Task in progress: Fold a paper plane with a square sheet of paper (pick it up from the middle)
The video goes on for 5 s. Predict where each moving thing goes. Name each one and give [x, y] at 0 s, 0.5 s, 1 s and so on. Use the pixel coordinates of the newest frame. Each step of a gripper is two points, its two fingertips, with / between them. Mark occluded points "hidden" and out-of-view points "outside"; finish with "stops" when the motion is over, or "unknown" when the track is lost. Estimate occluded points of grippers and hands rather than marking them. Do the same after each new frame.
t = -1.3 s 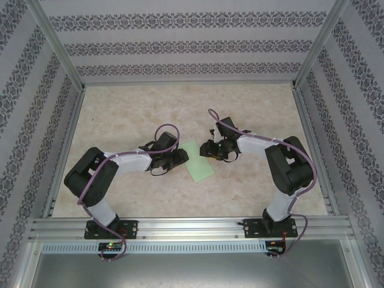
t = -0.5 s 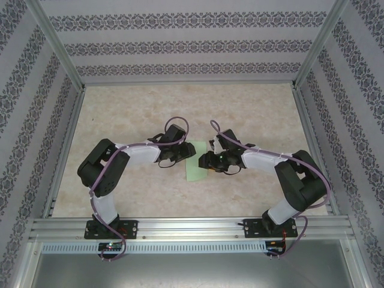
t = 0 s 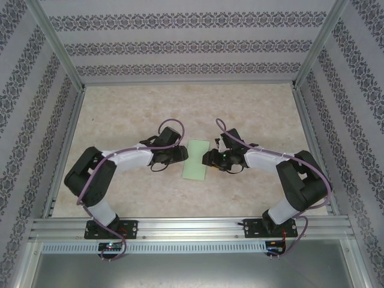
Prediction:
robot's left gripper: [175, 159]/[185, 156] [190, 168]/[200, 176] [186, 154]/[188, 154] [190, 157]/[192, 157] [188, 159]/[190, 159] stops
robot's right gripper: [202, 164]/[209, 167] [214, 153]/[221, 156] [203, 162]/[210, 165] [200, 164]/[206, 168] [199, 164]/[206, 168] [198, 163]/[205, 167] [198, 163]/[205, 167] [198, 164]/[205, 168] [197, 169]/[204, 173] [196, 176]/[203, 179] [193, 173]/[200, 176]

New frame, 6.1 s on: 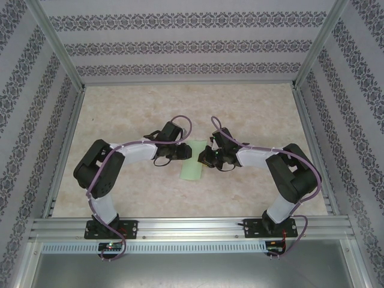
robot's left gripper: [185, 156]/[190, 155] [187, 169]/[197, 177] [189, 179]/[199, 189] [195, 177]/[196, 178] [192, 172]/[193, 172] [196, 173]/[196, 173] [200, 173]/[200, 173] [198, 171]/[198, 171] [196, 167]/[196, 168] stops
robot's right gripper: [198, 162]/[199, 163] [197, 161]/[197, 161] [197, 161]/[198, 162] [197, 162]/[198, 162] [197, 162]/[200, 164] [205, 152]/[209, 153] [200, 150]/[200, 150] [201, 153]/[202, 153] stops

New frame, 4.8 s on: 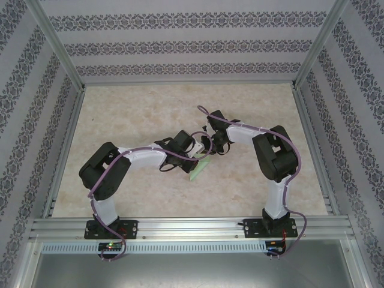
robot's right gripper: [201, 154]/[201, 154] [201, 154]/[201, 154] [200, 154]/[201, 154] [200, 154]/[201, 154] [200, 154]/[201, 154] [199, 154]/[200, 154] [199, 154]/[200, 154] [198, 153]/[200, 154] [208, 148]/[208, 148] [200, 161]/[200, 161] [200, 159]/[200, 159]

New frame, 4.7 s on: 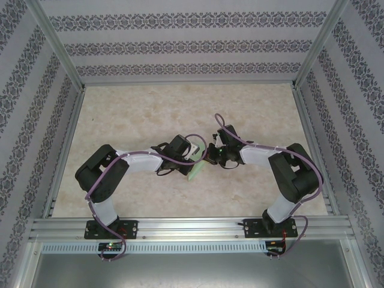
robot's right gripper: [201, 159]/[201, 159] [200, 160]/[200, 160] [201, 162]/[201, 162] [197, 166]/[197, 166] [197, 166]/[197, 166] [193, 169]/[193, 169] [194, 165]/[194, 165] [193, 175]/[193, 175] [189, 174]/[189, 174] [189, 176]/[189, 176] [186, 180]/[186, 180]

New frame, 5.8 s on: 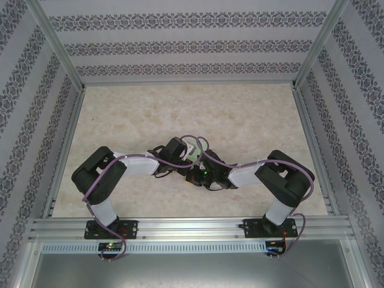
robot's right gripper: [186, 181]/[186, 181] [195, 169]/[195, 169] [196, 169]/[196, 169] [200, 161]/[200, 161] [202, 161]/[202, 161] [203, 160]/[203, 160] [202, 155]/[203, 156] [200, 162]/[200, 162] [202, 160]/[205, 161] [201, 161]/[205, 163] [199, 161]/[203, 164]

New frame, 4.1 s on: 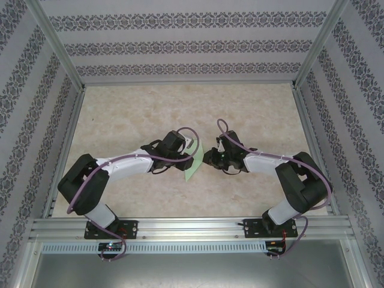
robot's left gripper: [184, 159]/[190, 162] [191, 165]/[192, 165] [187, 166]/[187, 166] [186, 168]/[187, 168] [186, 168]/[186, 168] [182, 164]/[186, 165] [179, 168]/[182, 169] [188, 171]/[189, 171] stops
robot's right gripper: [203, 161]/[206, 163] [201, 161]/[205, 164] [199, 161]/[202, 163] [196, 158]/[200, 160] [195, 159]/[196, 160] [196, 161]/[196, 161] [193, 165]/[196, 166] [203, 163]/[207, 165] [197, 170]/[197, 170] [198, 170]/[198, 170] [201, 164]/[201, 164]

